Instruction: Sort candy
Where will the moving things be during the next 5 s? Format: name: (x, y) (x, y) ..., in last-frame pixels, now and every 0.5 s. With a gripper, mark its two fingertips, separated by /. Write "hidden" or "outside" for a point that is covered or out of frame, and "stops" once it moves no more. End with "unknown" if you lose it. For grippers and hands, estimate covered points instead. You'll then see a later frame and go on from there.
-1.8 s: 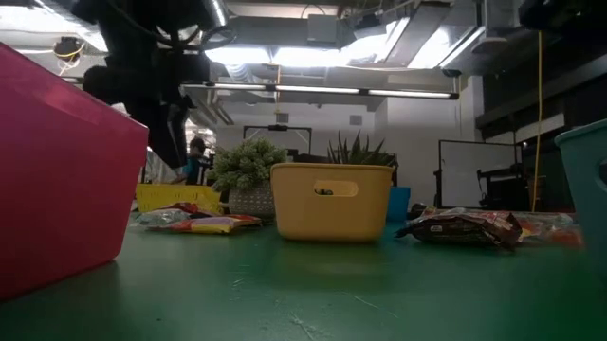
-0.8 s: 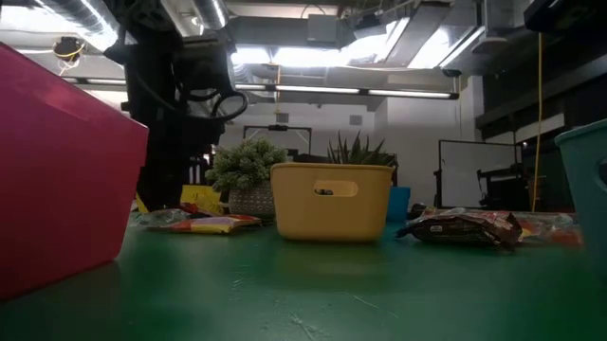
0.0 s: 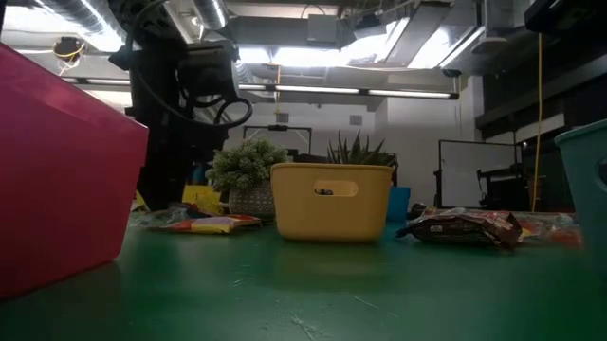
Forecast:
white candy bar with blue ends: (175, 209) (199, 197) (247, 146) (317, 63) (368, 5) hidden hidden hidden hidden hidden hidden
robot's left gripper: (171, 222)/(164, 225) (197, 205)/(194, 205) (250, 149)/(248, 148) (316, 69)/(316, 65) outside outside outside outside outside (391, 31)/(395, 14) (269, 38)/(268, 27)
robot's right gripper: outside outside outside outside/(605, 105) (605, 78)/(559, 81) (555, 65)/(520, 66) (516, 82)/(495, 81) (517, 83)/(495, 82) (507, 86)/(485, 85) (450, 116)/(437, 112) (440, 177)/(433, 174)

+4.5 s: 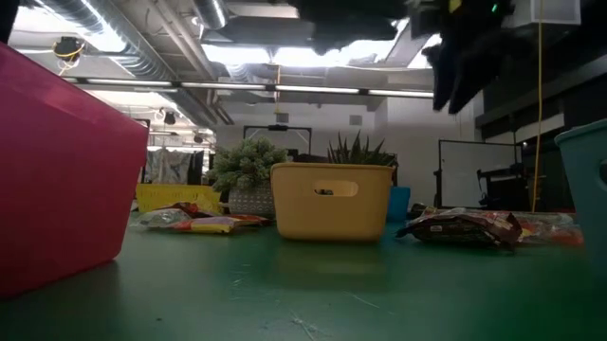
white candy bar with blue ends: (459, 215) (459, 215) (459, 215) (459, 215) (459, 215) (459, 215) (459, 215) (461, 214) (473, 202) (495, 162) (530, 124)
robot's left gripper: (391, 31)/(395, 14) (269, 38)/(268, 27) (212, 88)/(209, 81) (219, 95)/(217, 89) stops
robot's right gripper: (450, 116)/(437, 112) (440, 177)/(433, 174) (440, 195)/(436, 191) (435, 211)/(429, 206) (435, 231)/(429, 227) (441, 232)/(435, 230) (439, 231)/(436, 230) (446, 219)/(443, 220) (471, 207)/(464, 210) (501, 163)/(490, 166) (531, 124)/(515, 128)

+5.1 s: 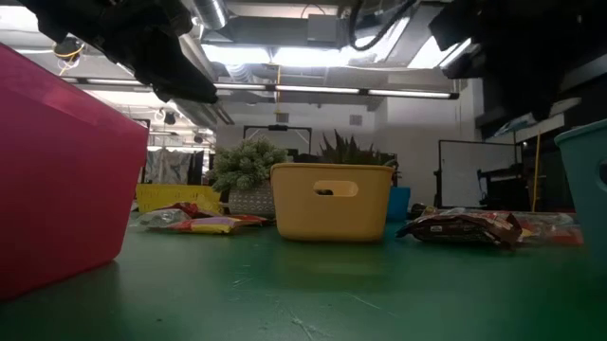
white candy bar with blue ends: (538, 117) (586, 75) hidden hidden hidden hidden hidden hidden hidden hidden hidden
yellow candy packet: hidden hidden hidden hidden hidden hidden hidden hidden hidden (553, 140) (491, 135)
robot's right gripper: (541, 120)/(523, 125) outside/(583, 85) outside outside outside outside outside/(575, 149) outside/(572, 210) outside/(601, 213) (603, 179)/(602, 179) (431, 105)/(431, 105)

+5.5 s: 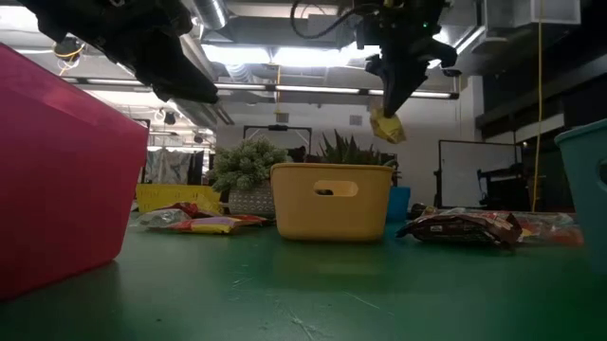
yellow candy packet: (387, 126) (347, 116) (358, 121) hidden hidden hidden hidden hidden hidden hidden hidden
silvery clear candy packet: (161, 218) (161, 218) (161, 218) (161, 218) (161, 218) (161, 218) (161, 218) (162, 219) (168, 219) (182, 216) (192, 215)
robot's left gripper: (217, 99)/(216, 92) (217, 99)/(218, 94) (218, 98)/(218, 92) (217, 78)/(211, 68) (204, 144)/(207, 130) (141, 191)/(153, 179) (146, 193)/(161, 181) (153, 220)/(169, 209) (153, 232)/(167, 224) (157, 225)/(162, 222) (189, 199)/(194, 194)
robot's right gripper: (387, 117)/(387, 117) (349, 107)/(349, 107) (358, 114)/(358, 114) (358, 116)/(358, 112) (357, 115)/(356, 112) (357, 116)/(356, 113) (358, 116)/(359, 115) (358, 116)/(359, 115) (360, 117)/(361, 116) (401, 116)/(398, 116) (417, 83)/(411, 94)

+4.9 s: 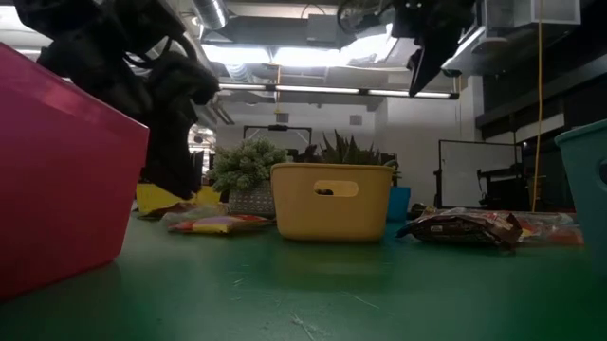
silvery clear candy packet: (193, 214) (188, 217) (188, 218) (186, 219) (203, 184) (219, 149) (226, 124) (193, 137) hidden hidden hidden
yellow, purple and red candy packet: (208, 225) (208, 225) (208, 225) (208, 225) (214, 226) (221, 226) (226, 226) stops
robot's left gripper: (191, 196)/(196, 192) (180, 202)/(186, 195) (177, 214)/(190, 203) (182, 231)/(193, 224) (197, 221)/(197, 221) (227, 175)/(227, 175) (231, 116)/(231, 116) (193, 138)/(193, 138) (177, 141)/(186, 141) (171, 148)/(181, 148) (170, 149)/(180, 149)
robot's right gripper: (417, 86)/(412, 95) (414, 82)/(408, 93) (414, 82)/(408, 93) (414, 82)/(408, 93) (414, 82)/(408, 93) (413, 82)/(407, 93) (413, 82)/(407, 93) (412, 82)/(406, 92) (412, 82)/(406, 92) (460, 99)/(440, 117) (450, 183)/(425, 178)

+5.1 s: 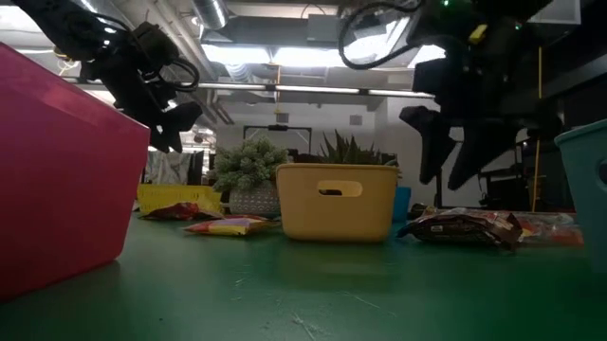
small green candy packet: (430, 214) (430, 214) (430, 214) (429, 208) (407, 161) (353, 80) (302, 29) (277, 11) (270, 10) stops
robot's left gripper: (170, 149)/(180, 149) (170, 149)/(180, 149) (173, 150)/(183, 150) (177, 151)/(186, 150) (221, 129)/(226, 123) (253, 67)/(251, 57) (260, 31)/(256, 18) (269, 15)/(264, 3) (269, 8)/outside (269, 7)/outside (269, 9)/(268, 3)
robot's right gripper: (450, 189)/(425, 183) (438, 215)/(415, 205) (433, 227)/(419, 219) (426, 222)/(424, 221) (410, 161)/(410, 161) (337, 53)/(337, 53) outside outside outside outside outside

